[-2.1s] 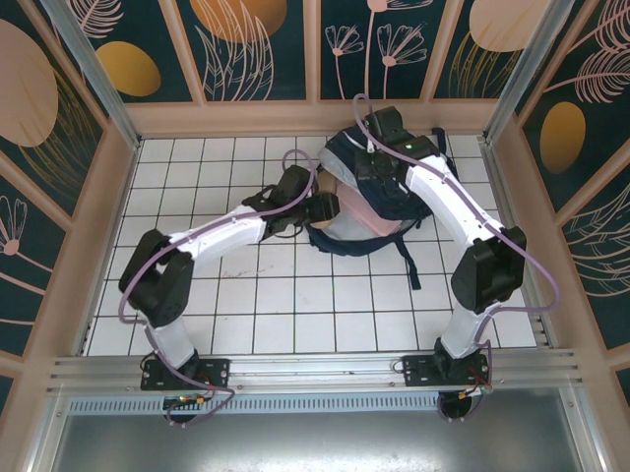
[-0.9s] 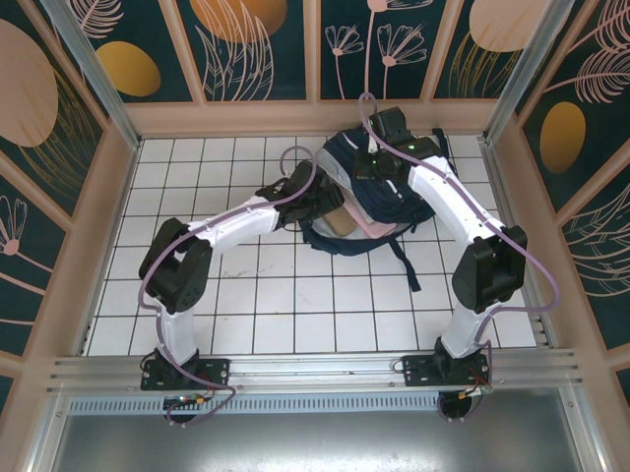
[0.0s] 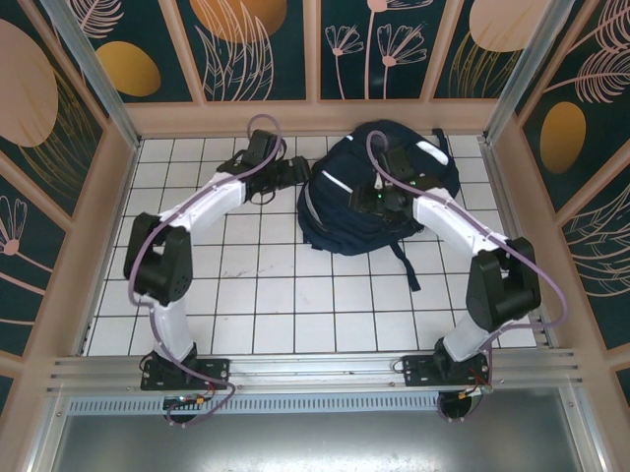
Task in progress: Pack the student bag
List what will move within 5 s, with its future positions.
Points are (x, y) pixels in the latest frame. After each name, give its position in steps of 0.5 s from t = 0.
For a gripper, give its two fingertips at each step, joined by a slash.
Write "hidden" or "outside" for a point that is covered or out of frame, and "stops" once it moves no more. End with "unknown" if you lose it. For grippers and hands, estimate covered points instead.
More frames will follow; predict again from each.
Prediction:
navy blue backpack: (375, 188) (375, 188) (366, 189) (319, 194) (308, 193) (310, 192) (311, 190) (313, 188) (315, 185) stops
robot's left gripper: (276, 181)/(302, 171) (304, 165)/(327, 163) (311, 185)/(312, 185) (286, 231)/(287, 231) (316, 243)/(317, 243) (353, 227)/(365, 222) (320, 220)/(334, 214) (297, 249)/(309, 238) (304, 247)/(310, 241) (309, 242)/(315, 237) (309, 243)/(315, 237)
robot's right gripper: (356, 203)/(373, 207) (357, 229)/(374, 237) (369, 234)/(386, 243) (369, 222)/(386, 229) (361, 185)/(378, 190) (380, 167)/(399, 175) (375, 196)/(394, 204) (333, 232)/(347, 233) (334, 243)/(344, 243) (332, 241)/(340, 241) (329, 239)/(343, 240)

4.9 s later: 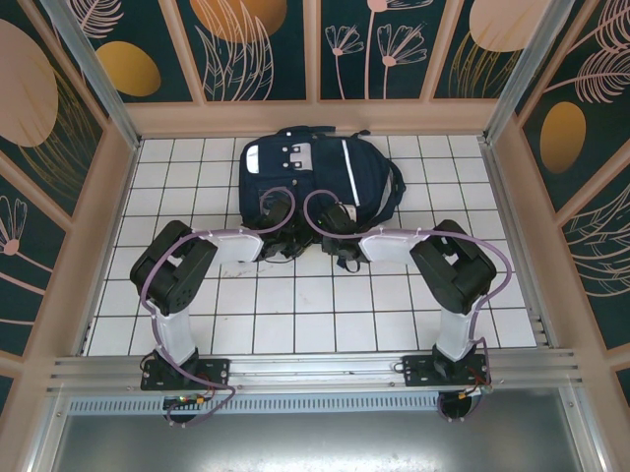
navy blue backpack: (317, 183) (317, 183) (312, 183) (308, 184) (303, 184) (298, 186) (296, 186) (293, 186) (283, 188) (272, 190) (270, 191)
robot's left gripper: (309, 243)/(315, 237) (310, 242)/(316, 236) (314, 239)/(315, 238) (294, 237)/(294, 237) (249, 230)/(250, 229) (266, 244)/(275, 232) (312, 244)/(319, 237) (303, 241)/(303, 240) (231, 236)/(231, 236) (223, 242)/(234, 231) (237, 253)/(248, 241)
robot's right gripper: (330, 240)/(342, 240) (339, 236)/(344, 237) (346, 235)/(348, 236) (350, 237)/(351, 237) (349, 237)/(350, 237) (344, 241)/(344, 241) (332, 249)/(333, 249) (335, 244)/(336, 244) (354, 237)/(354, 237) (319, 231)/(328, 231) (274, 228)/(287, 226)

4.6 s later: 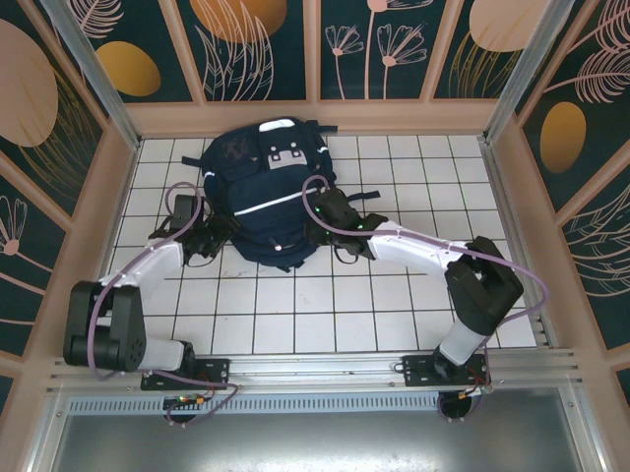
robot's left gripper: (223, 241)/(234, 229) (241, 255)/(251, 244) (243, 256)/(252, 245) (243, 257)/(252, 246) (243, 257)/(252, 245) (244, 257)/(253, 246) (244, 258)/(253, 246) (249, 253)/(249, 252) (238, 249)/(238, 249) (209, 246)/(220, 232) (261, 257)/(273, 241)
robot's right gripper: (312, 229)/(322, 229) (271, 230)/(284, 227) (279, 242)/(281, 241) (306, 254)/(307, 254) (286, 249)/(300, 246) (282, 253)/(293, 251) (283, 260)/(289, 259) (290, 254)/(290, 254) (318, 241)/(318, 241) (324, 233)/(324, 233) (321, 237)/(321, 237)

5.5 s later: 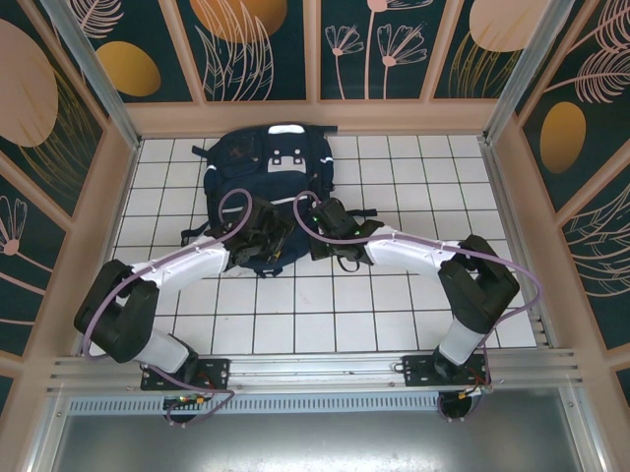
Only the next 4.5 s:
robot's left gripper: (279, 248)/(290, 229) (276, 242)/(276, 241) (256, 244)/(257, 244) (260, 243)/(261, 242) (289, 239)/(290, 238) (295, 207)/(323, 188) (190, 185)/(224, 167) (150, 221)/(182, 206) (161, 221)/(195, 211) (166, 217)/(201, 210)
robot's right gripper: (317, 242)/(317, 242) (318, 240)/(318, 240) (330, 220)/(330, 220) (331, 211)/(331, 211) (357, 183)/(379, 185) (395, 183)/(428, 193) (419, 194)/(454, 203) (433, 205)/(468, 214) (434, 211)/(467, 219) (431, 210)/(464, 217)

